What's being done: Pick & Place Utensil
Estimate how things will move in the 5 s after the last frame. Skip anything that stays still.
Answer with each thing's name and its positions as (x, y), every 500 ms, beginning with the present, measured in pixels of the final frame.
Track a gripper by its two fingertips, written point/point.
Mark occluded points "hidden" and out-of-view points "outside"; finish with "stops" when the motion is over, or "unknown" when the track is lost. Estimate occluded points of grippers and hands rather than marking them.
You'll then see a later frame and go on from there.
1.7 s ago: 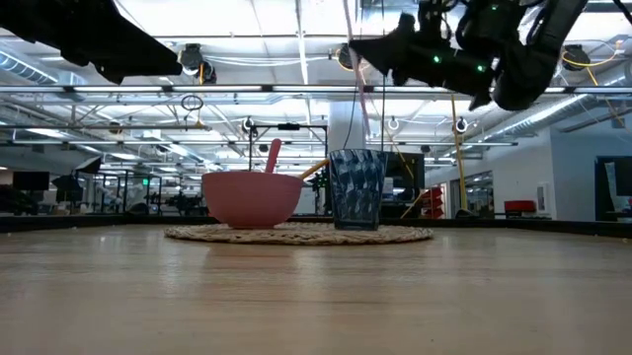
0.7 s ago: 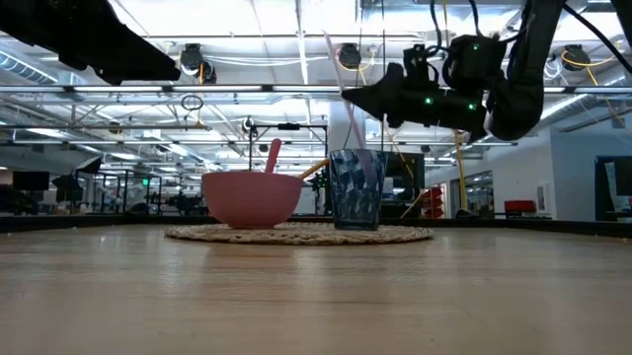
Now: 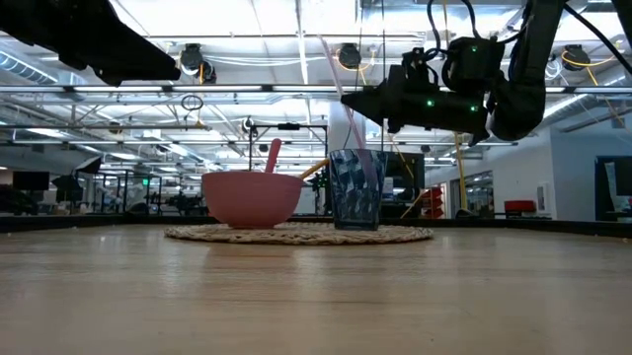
pink drinking straw: (348, 110) (352, 124) (354, 140) (351, 147) (339, 147) (328, 147) stops
robot's left gripper: (180, 71)/(175, 62) (180, 71)/(175, 62) (180, 71)/(176, 62) (180, 71)/(176, 62) (180, 71)/(176, 62) (180, 71)/(176, 62) (189, 50)/(187, 41) (219, 31)/(220, 22) (242, 51)/(244, 43) (227, 61)/(228, 54) (195, 67)/(195, 60)
robot's right gripper: (344, 100)/(344, 100) (349, 115)/(349, 115) (348, 133)/(348, 133) (348, 134)/(348, 134) (348, 130)/(349, 134) (348, 111)/(349, 117) (392, 74)/(389, 81) (426, 100)/(423, 107) (430, 92)/(426, 99) (456, 91)/(452, 96) (471, 105)/(467, 109)

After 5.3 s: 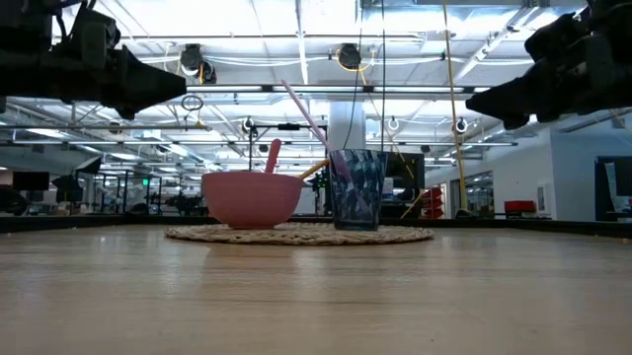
robot's left gripper: (186, 87)/(186, 79) (186, 90)/(184, 83) (185, 96)/(182, 90) (183, 89)/(179, 82) (168, 77)/(164, 69) (158, 74)/(149, 65) (147, 81)/(134, 73) (149, 84)/(136, 75) (150, 76)/(137, 68) stops
robot's right gripper: (475, 101)/(470, 105) (482, 112)/(476, 115) (488, 99)/(483, 102) (502, 92)/(495, 95) (503, 94)/(496, 97) (507, 89)/(499, 93) (512, 95)/(503, 99) (511, 104)/(502, 108) (510, 96)/(501, 102) (509, 72)/(500, 79) (509, 71)/(500, 78)

